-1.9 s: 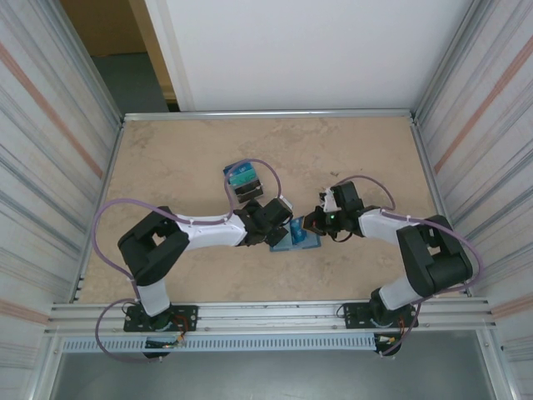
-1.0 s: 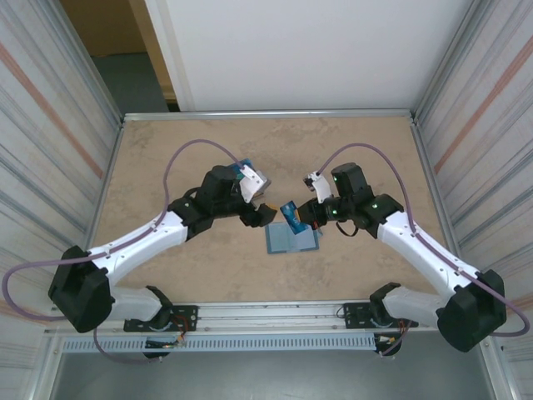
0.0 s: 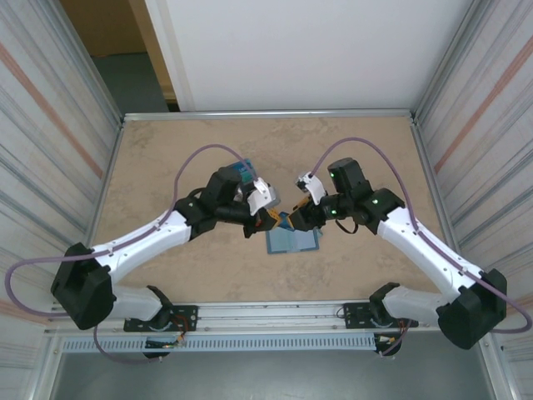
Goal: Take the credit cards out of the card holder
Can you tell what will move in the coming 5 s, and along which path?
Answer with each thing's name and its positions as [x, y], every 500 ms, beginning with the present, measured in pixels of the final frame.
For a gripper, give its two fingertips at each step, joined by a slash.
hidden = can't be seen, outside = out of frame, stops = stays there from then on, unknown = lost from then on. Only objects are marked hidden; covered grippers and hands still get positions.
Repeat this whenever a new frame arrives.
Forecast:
blue credit card: [284, 221] [271, 198] [270, 189] [277, 195] [281, 200] [280, 213] [275, 215] [256, 190] [238, 165] stops
robot's left gripper: [282, 218]/[282, 218] [264, 198]/[265, 198] [262, 190]/[262, 190] [269, 195]/[269, 196] [263, 190]/[270, 201] [276, 191]/[280, 206] [282, 213]/[282, 214] [257, 183]/[258, 183] [239, 164]/[239, 165] stops
robot's right gripper: [288, 218]/[295, 210] [294, 204]/[305, 200] [284, 202]/[292, 196] [283, 200]/[285, 197] [287, 204]/[287, 204] [285, 220]/[285, 219] [286, 225]/[287, 222] [289, 223]/[301, 203] [299, 200]/[321, 190] [303, 196]/[327, 188] [304, 194]/[329, 187]

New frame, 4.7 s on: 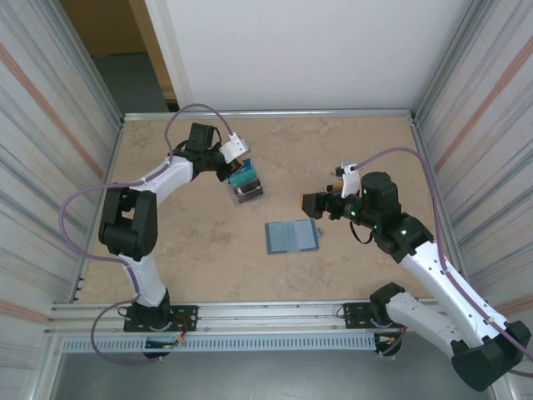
robot's left gripper: [242, 160]/[242, 160] [241, 163]/[241, 163] [241, 160]/[242, 164] [236, 149]/[243, 161] [216, 148]/[239, 169] [199, 168]/[227, 181] [181, 188]/[207, 185] [176, 197]/[202, 190] [178, 199]/[204, 192] [180, 200]/[206, 194] [181, 201]/[208, 196]
robot's right gripper: [303, 195]/[327, 188] [305, 194]/[329, 187] [305, 194]/[330, 187] [309, 191]/[334, 186] [309, 193]/[335, 190] [288, 208]/[313, 202] [267, 225]/[284, 216] [272, 238]/[285, 230] [270, 239]/[284, 232] [272, 243]/[285, 237] [274, 241]/[285, 237]

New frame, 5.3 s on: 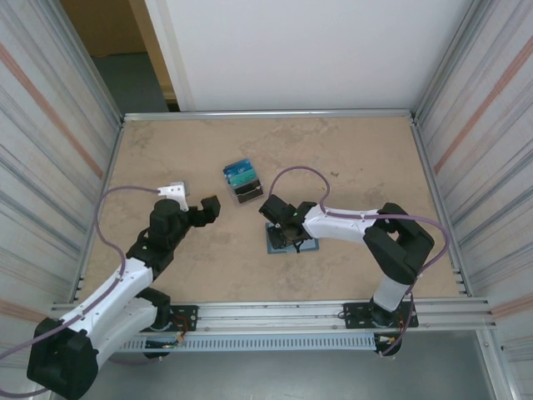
robot's left gripper: [187, 197]/[214, 195] [198, 192]/[226, 194] [214, 191]/[243, 199] [234, 204]/[261, 218] [245, 220]/[269, 237] [248, 222]/[271, 239] stops
robot's right gripper: [277, 240]/[286, 236] [288, 235]/[297, 232] [308, 231]/[317, 230] [318, 221]/[329, 223] [299, 225]/[309, 226] [289, 231]/[295, 232] [287, 233]/[290, 234] stops

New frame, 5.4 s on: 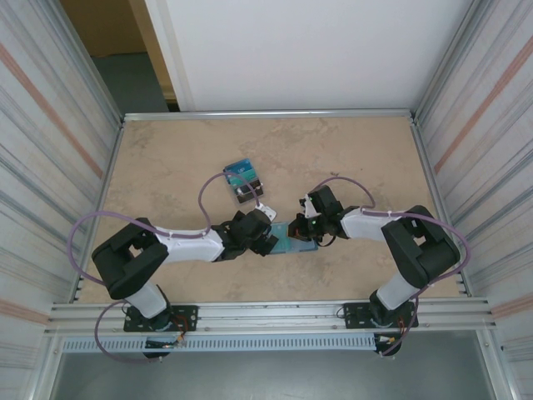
teal credit card: [280, 238] [285, 237] [290, 236] [294, 235] [296, 234] [301, 233] [305, 233] [304, 233] [300, 236] stops
robot's left gripper: [250, 218]/[273, 235] [250, 218]/[273, 235] [249, 218]/[272, 236] [254, 209]/[277, 228] [263, 210]/[285, 229] [264, 211]/[285, 231] [260, 215]/[281, 234] [264, 212]/[286, 232] stops
robot's right gripper: [289, 234]/[289, 234] [293, 233]/[293, 233] [299, 232]/[299, 232] [302, 231]/[302, 231] [304, 230]/[304, 230] [307, 229]/[307, 229] [310, 228]/[310, 228] [309, 229]/[309, 229] [306, 232]/[308, 233] [299, 229]/[301, 229] [299, 229]/[299, 229]

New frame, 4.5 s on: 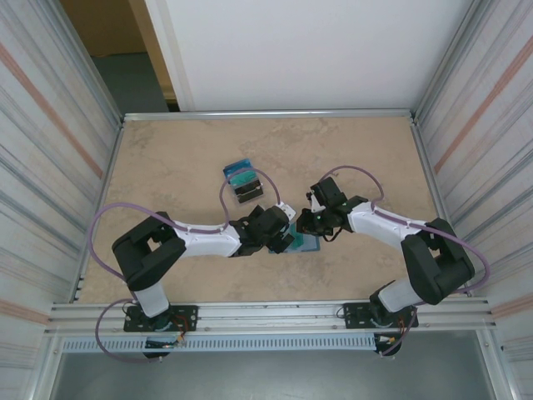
teal credit card: [295, 234] [298, 232] [297, 224] [285, 221] [278, 220] [276, 220] [275, 219] [273, 209] [274, 205] stops
robot's left gripper: [267, 213]/[289, 232] [266, 213]/[287, 232] [254, 191]/[279, 210] [261, 200]/[272, 221] [271, 218]/[272, 225] [274, 226]/[274, 226] [268, 217]/[269, 218] [261, 205]/[261, 205] [263, 206]/[263, 207] [262, 203]/[262, 203] [253, 197]/[259, 208]
robot's right gripper: [299, 229]/[301, 229] [299, 229]/[299, 229] [300, 219]/[300, 219] [286, 215]/[286, 215] [279, 223]/[279, 223] [281, 227]/[282, 225] [292, 216]/[301, 205] [292, 208]/[301, 199] [285, 205]/[289, 198] [276, 209]/[276, 208] [280, 210]/[280, 210]

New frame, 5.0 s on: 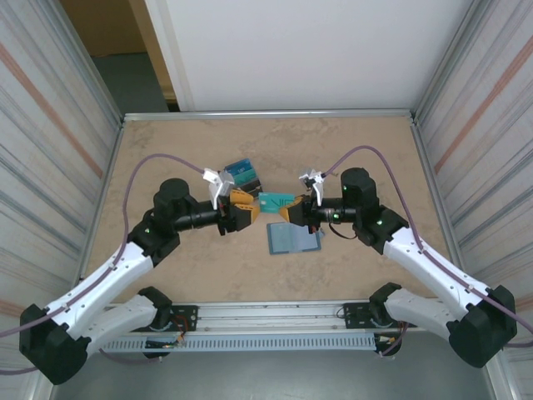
teal credit card: [277, 203] [277, 205] [273, 208] [272, 208] [260, 192] [240, 164] [239, 168] [240, 171] [241, 173] stops
robot's left gripper: [253, 197]/[259, 208] [253, 182]/[264, 206] [264, 190]/[269, 210] [273, 205]/[273, 207] [262, 190]/[262, 191] [240, 160]/[240, 161] [240, 167]/[240, 168] [243, 167]/[243, 167] [244, 167]/[244, 168] stops
robot's right gripper: [280, 210]/[280, 210] [281, 212]/[281, 212] [277, 215]/[277, 215] [276, 216]/[276, 216] [282, 213]/[293, 198] [291, 202]/[312, 190] [295, 195]/[318, 188] stops

